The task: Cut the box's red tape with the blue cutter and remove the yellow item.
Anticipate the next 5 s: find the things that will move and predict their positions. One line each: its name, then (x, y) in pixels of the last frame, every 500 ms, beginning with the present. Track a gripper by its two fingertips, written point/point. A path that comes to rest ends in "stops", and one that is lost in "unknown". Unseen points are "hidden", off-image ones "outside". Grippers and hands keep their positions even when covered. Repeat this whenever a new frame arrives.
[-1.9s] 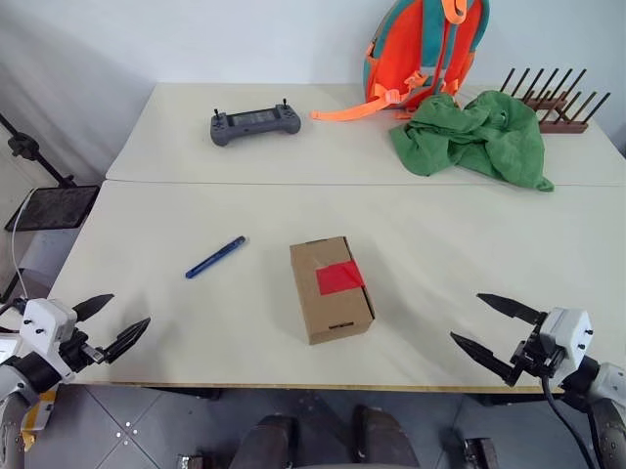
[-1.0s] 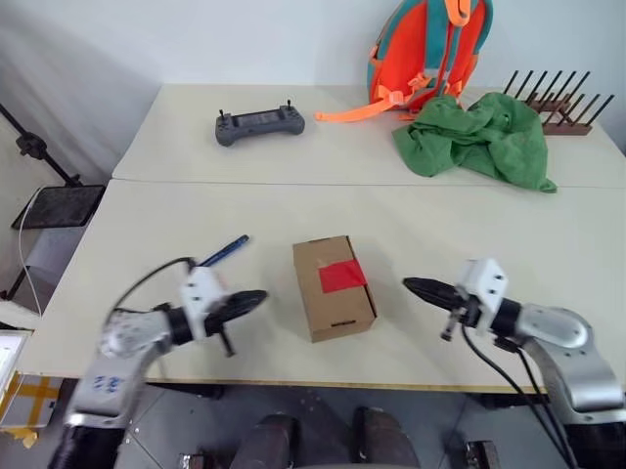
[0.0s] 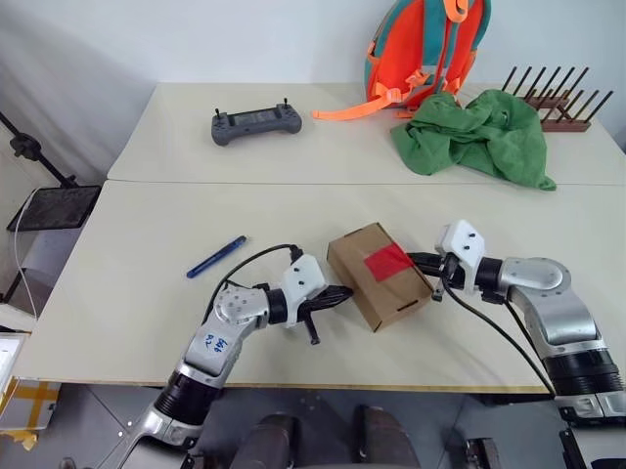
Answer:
blue cutter: (216, 257) (213, 258) (213, 258) (206, 260) (210, 259) (222, 268) (299, 339) (337, 357) (345, 358) (348, 354) (350, 353)
left gripper: (352, 289)/(353, 292) (202, 266)/(231, 298) (59, 309)/(95, 331) (178, 241)/(201, 269) (201, 250)/(217, 272) (218, 266)/(224, 274) (296, 334)/(296, 343) (335, 352)/(334, 363) (342, 353)/(341, 363) (343, 350)/(342, 360) (345, 348)/(344, 359)
right gripper: (401, 254)/(401, 258) (469, 235)/(452, 277) (415, 261)/(397, 318) (428, 278)/(416, 336) (427, 279)/(409, 333) (430, 270)/(410, 322) (387, 340)/(379, 392) (368, 355)/(368, 371) (373, 357)/(374, 363) (362, 357)/(363, 362) (350, 354)/(352, 359)

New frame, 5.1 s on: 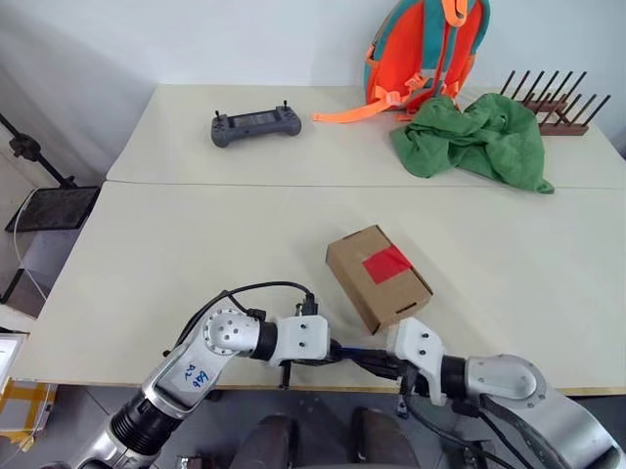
blue cutter: (350, 353) (351, 331) (360, 307) (378, 293) (405, 283) (432, 274) (444, 251) (435, 229) (432, 232) stops
left gripper: (345, 348)/(344, 359) (346, 326)/(345, 337) (353, 302)/(351, 313) (342, 284)/(341, 296) (301, 265)/(303, 276) (260, 245)/(266, 256) (302, 253)/(303, 257) (358, 251)/(359, 255) (370, 252)/(371, 256) stops
right gripper: (348, 354)/(350, 359) (373, 328)/(366, 339) (387, 298)/(369, 317) (397, 282)/(384, 300) (426, 275)/(418, 288) (455, 267)/(451, 276) (465, 246)/(462, 254) (450, 223)/(447, 230) (445, 226)/(442, 234) stops

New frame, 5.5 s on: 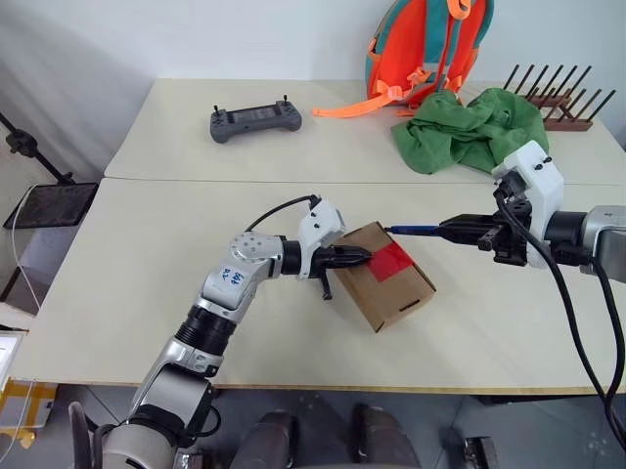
cardboard box with red tape: (381, 278) (384, 278) (384, 278) (384, 278) (384, 278) (384, 278) (384, 278) (389, 283) (392, 289) (393, 294) (394, 300)
blue cutter: (428, 231) (427, 226) (429, 230) (429, 231) (429, 231) (432, 230) (434, 239) (443, 246) (451, 255) (454, 265) (459, 280)
left gripper: (372, 253)/(372, 257) (374, 254)/(374, 258) (375, 255)/(375, 259) (375, 256)/(375, 260) (376, 257)/(376, 261) (377, 258)/(377, 261) (377, 259)/(377, 262) (381, 264)/(381, 268) (386, 268)/(386, 272) (388, 272)/(388, 276) (391, 277)/(391, 281)
right gripper: (439, 225)/(436, 233) (439, 219)/(436, 228) (440, 223)/(437, 231) (440, 224)/(437, 232) (441, 226)/(438, 233) (443, 224)/(440, 232) (443, 234)/(440, 241) (453, 239)/(449, 247) (467, 248)/(463, 256) (471, 260)/(465, 269) (481, 278)/(471, 289)

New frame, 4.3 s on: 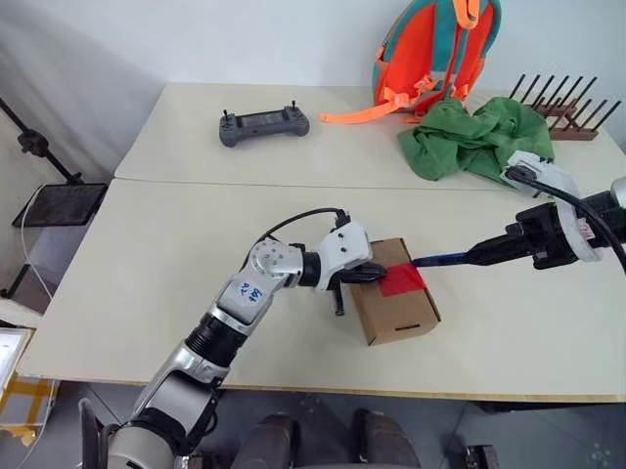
cardboard box with red tape: (392, 291) (394, 297) (393, 304) (388, 309) (388, 305) (389, 302) (390, 299) (391, 289) stops
blue cutter: (452, 259) (457, 275) (462, 288) (464, 298) (474, 280) (441, 261) (407, 241) (394, 229) (406, 214) (397, 222) (382, 236)
left gripper: (386, 270)/(386, 274) (389, 275)/(389, 278) (393, 280)/(393, 284) (393, 282)/(393, 286) (384, 268)/(384, 272) (372, 285)/(372, 289) (359, 303)/(359, 307) (361, 295)/(361, 299) (316, 251)/(319, 272) (317, 241)/(319, 262) (333, 239)/(333, 257)
right gripper: (467, 252)/(463, 260) (478, 272)/(468, 282) (486, 287)/(477, 299) (491, 296)/(481, 310) (509, 280)/(500, 290) (463, 265)/(456, 272) (417, 249)/(412, 254) (402, 235)/(397, 241) (426, 222)/(418, 230) (415, 228)/(406, 237) (393, 239)/(383, 247)

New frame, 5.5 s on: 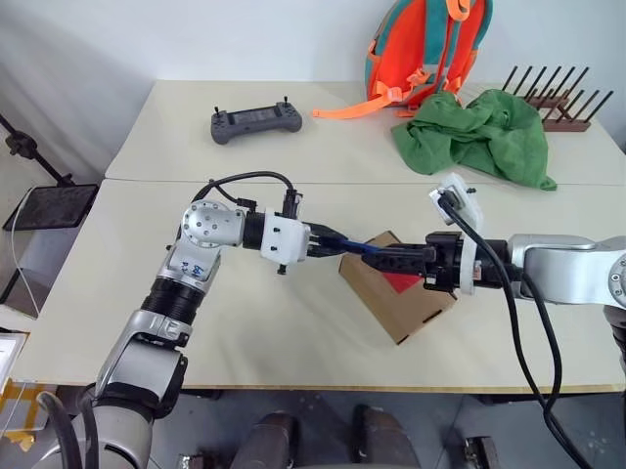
blue cutter: (366, 249) (359, 239) (359, 238) (359, 237) (382, 238) (422, 239) (449, 243) (449, 246) (445, 239) (443, 242) (443, 249)
left gripper: (348, 238)/(346, 251) (349, 231)/(347, 244) (349, 230)/(347, 243) (349, 230)/(347, 242) (357, 233)/(356, 244) (371, 239)/(370, 247) (381, 250)/(381, 255) (382, 262)/(382, 266) stops
right gripper: (372, 249)/(361, 258) (384, 236)/(366, 247) (381, 234)/(366, 243) (378, 234)/(365, 242) (400, 234)/(390, 242) (438, 235)/(430, 243) (463, 239)/(457, 248) (460, 243)/(453, 251) (457, 236)/(450, 245) (453, 238)/(446, 247) (452, 245)/(445, 254)

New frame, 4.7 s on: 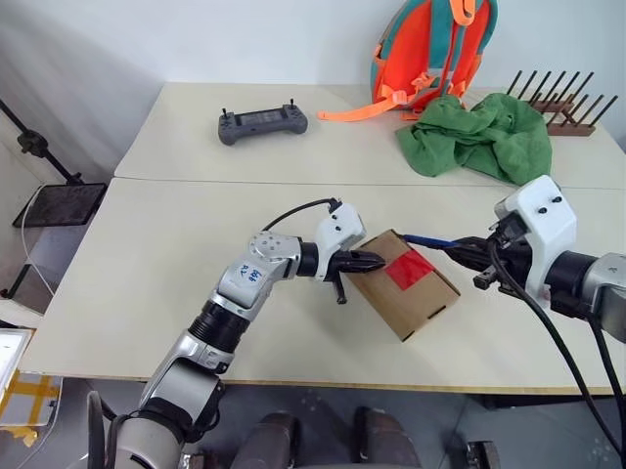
cardboard box with red tape: (401, 284) (401, 284) (402, 291) (405, 295) (405, 295) (405, 294) (389, 287) (392, 288) (373, 287) (355, 291) (340, 295)
blue cutter: (442, 245) (444, 251) (454, 259) (471, 276) (530, 287) (594, 293) (573, 294) (572, 305) stops
left gripper: (385, 260)/(385, 264) (385, 260)/(385, 264) (389, 268)/(389, 272) (393, 272)/(393, 276) (372, 248)/(372, 252) (344, 219)/(344, 223) (298, 268)/(298, 272) (326, 285)/(326, 289) (329, 282)/(329, 286) (312, 276)/(312, 280) (331, 252)/(331, 256)
right gripper: (451, 241)/(444, 250) (452, 248)/(445, 256) (464, 255)/(457, 263) (487, 271)/(480, 279) (545, 289)/(539, 296) (610, 303)/(604, 309) (593, 302)/(564, 303) (477, 267)/(470, 270) (421, 268)/(413, 276) (422, 271)/(405, 284) (418, 247)/(386, 265)

